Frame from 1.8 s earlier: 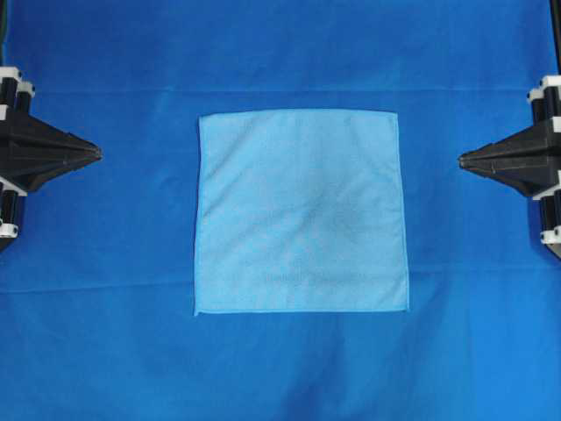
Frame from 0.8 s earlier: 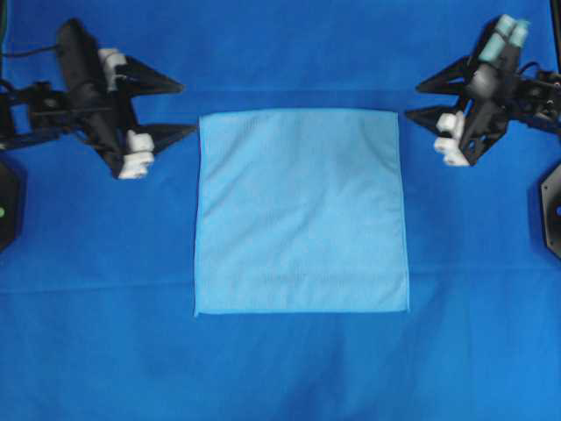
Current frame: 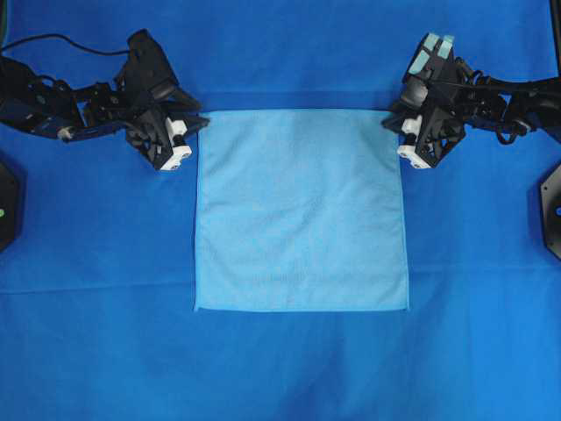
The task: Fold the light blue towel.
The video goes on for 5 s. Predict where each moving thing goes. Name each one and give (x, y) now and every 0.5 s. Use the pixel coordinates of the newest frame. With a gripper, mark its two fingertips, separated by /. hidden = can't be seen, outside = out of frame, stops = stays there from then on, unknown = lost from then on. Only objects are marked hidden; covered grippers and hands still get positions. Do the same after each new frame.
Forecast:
light blue towel: (302, 211) (302, 209) (302, 220) (302, 231) (302, 248) (302, 254) stops
robot's left gripper: (201, 106)/(209, 122) (207, 117)/(209, 121) (208, 107)/(210, 111) (212, 166)/(212, 171) (198, 260)/(198, 265) (195, 292)/(194, 297) (201, 291)/(200, 297) (199, 278)/(190, 326) (215, 206)/(213, 252) (210, 204)/(211, 243) (207, 222)/(207, 226)
robot's right gripper: (381, 129)/(396, 99) (388, 124)/(394, 110) (389, 113)/(396, 99) (394, 153)/(399, 138) (404, 236)/(406, 219) (402, 288)/(402, 271) (403, 294)/(404, 277) (403, 327)/(403, 278) (397, 234)/(408, 189) (394, 233)/(405, 191) (393, 221)/(396, 205)

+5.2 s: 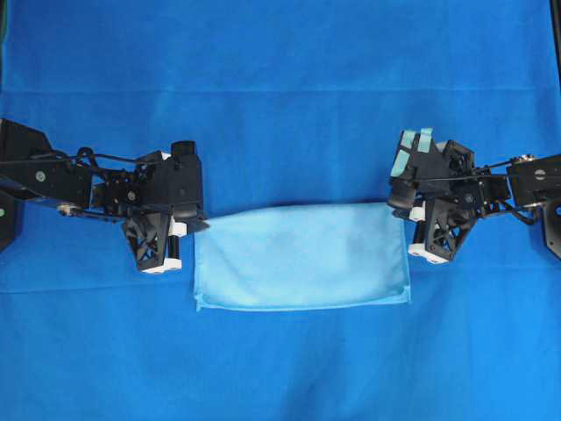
light blue towel: (302, 257) (302, 243) (303, 235) (336, 183) (332, 173) (365, 172) (365, 179) (334, 190) (324, 194) (311, 196) (309, 196)
robot's left gripper: (207, 222)/(207, 226) (202, 216)/(202, 221) (202, 215)/(202, 221) (259, 256)/(259, 261) (330, 270)/(329, 276) (385, 277)/(384, 282) (397, 281)/(397, 287) (306, 289)/(306, 294) (291, 285)/(291, 297) (257, 267)/(254, 321) (212, 217)/(208, 273)
robot's right gripper: (392, 221)/(396, 205) (407, 213)/(410, 196) (412, 205)/(416, 188) (395, 108)/(403, 92) (335, 55)/(343, 38) (357, 56)/(366, 39) (371, 68)/(379, 51) (305, 82)/(311, 66) (301, 85)/(307, 68) (301, 92)/(320, 46) (349, 105)/(368, 56)

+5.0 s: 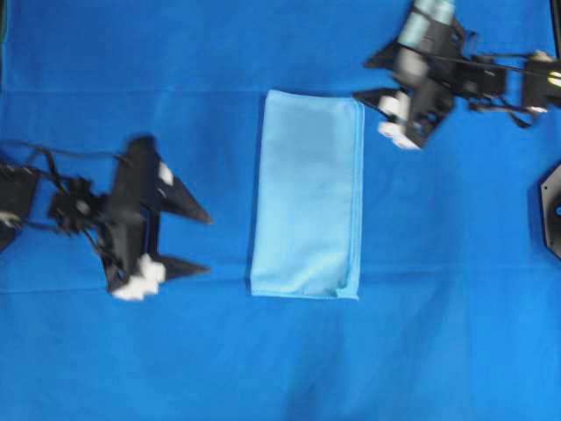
light blue towel: (309, 196) (309, 196) (309, 196) (309, 196) (309, 195) (307, 189) (306, 188) (305, 193) (304, 203) (304, 223) (304, 234)
robot's left gripper: (211, 214)/(207, 270) (148, 144)/(148, 201) (153, 138)/(153, 195) (233, 86)/(247, 136) (259, 73)/(278, 112) (271, 94)/(273, 99) (267, 103)/(269, 107) (268, 93)/(270, 98) (266, 110)/(267, 116) (258, 213)/(257, 219) (253, 264)/(252, 270)
robot's right gripper: (351, 107)/(370, 57) (413, 162)/(420, 108) (401, 162)/(408, 109) (361, 113)/(379, 70) (351, 118)/(369, 80) (353, 106)/(359, 92) (353, 99)/(359, 86) (353, 94)/(359, 80) (358, 117)/(363, 102) (362, 214)/(364, 197) (355, 262)/(356, 245)

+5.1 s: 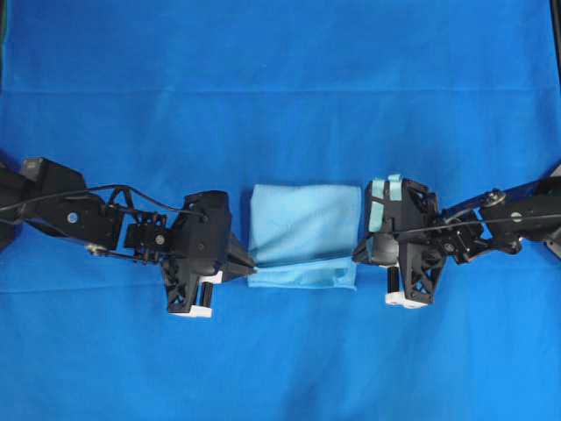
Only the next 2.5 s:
robot's left gripper: (254, 266)/(253, 272) (260, 255)/(256, 284) (256, 244)/(249, 286) (186, 217)/(176, 264) (92, 179)/(81, 229) (81, 162)/(76, 209)
robot's right gripper: (355, 265)/(356, 248) (351, 275)/(353, 248) (350, 296)/(351, 245) (405, 258)/(404, 201) (469, 218)/(469, 161) (475, 198)/(479, 146)

